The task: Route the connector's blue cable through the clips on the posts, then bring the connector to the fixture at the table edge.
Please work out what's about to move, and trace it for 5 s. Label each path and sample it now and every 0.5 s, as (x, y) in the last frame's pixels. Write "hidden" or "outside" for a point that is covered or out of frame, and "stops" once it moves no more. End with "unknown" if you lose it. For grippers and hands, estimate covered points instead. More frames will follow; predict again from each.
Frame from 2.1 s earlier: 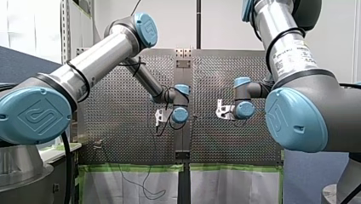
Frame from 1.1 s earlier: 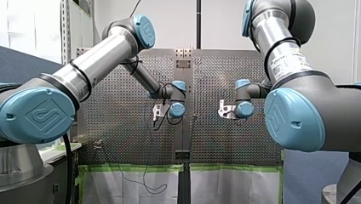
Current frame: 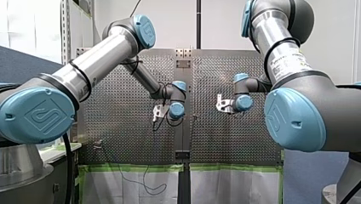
robot's left gripper: (175, 116) (182, 120) (185, 112) (188, 108) (178, 118) (180, 120) (187, 118) (192, 117) (191, 118) (192, 117) (195, 109)
robot's right gripper: (229, 109) (228, 114) (227, 116) stops

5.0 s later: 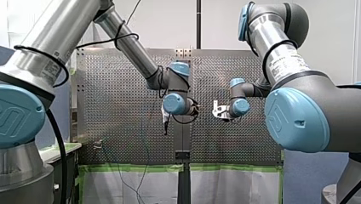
thin blue cable: (148, 150) (148, 148) (148, 147) (147, 146) (147, 145) (148, 144) (150, 142) (150, 137) (151, 132) (152, 128) (153, 126)
robot's left gripper: (195, 109) (190, 102) (182, 95) (175, 101) (168, 109) (156, 121) (150, 126) stops
robot's right gripper: (225, 117) (225, 117) (225, 117) (224, 117) (224, 117) (228, 113) (234, 106) (244, 97) (254, 81) (258, 69) (261, 66)

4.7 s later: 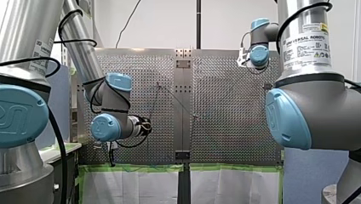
robot's right gripper: (260, 64) (262, 68) (272, 76) (275, 77) (270, 86) (268, 86) (270, 85) (270, 87) stops

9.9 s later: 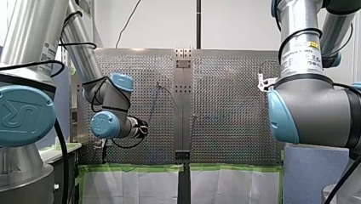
robot's right gripper: (267, 86) (267, 86) (267, 86) (267, 86) (268, 86) (269, 85) (270, 85) (271, 85) (271, 85) (274, 85) (277, 85)

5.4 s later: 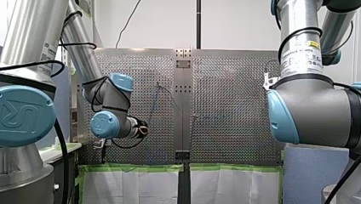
robot's left gripper: (145, 130) (145, 130) (145, 130) (144, 130) (142, 129) (140, 124) (141, 121) (139, 120) (142, 114) (145, 113) (145, 113)
robot's right gripper: (281, 85) (285, 86) (286, 81) (274, 77) (263, 77) (248, 78) (234, 95) (221, 99) (210, 101) (202, 102) (202, 102)

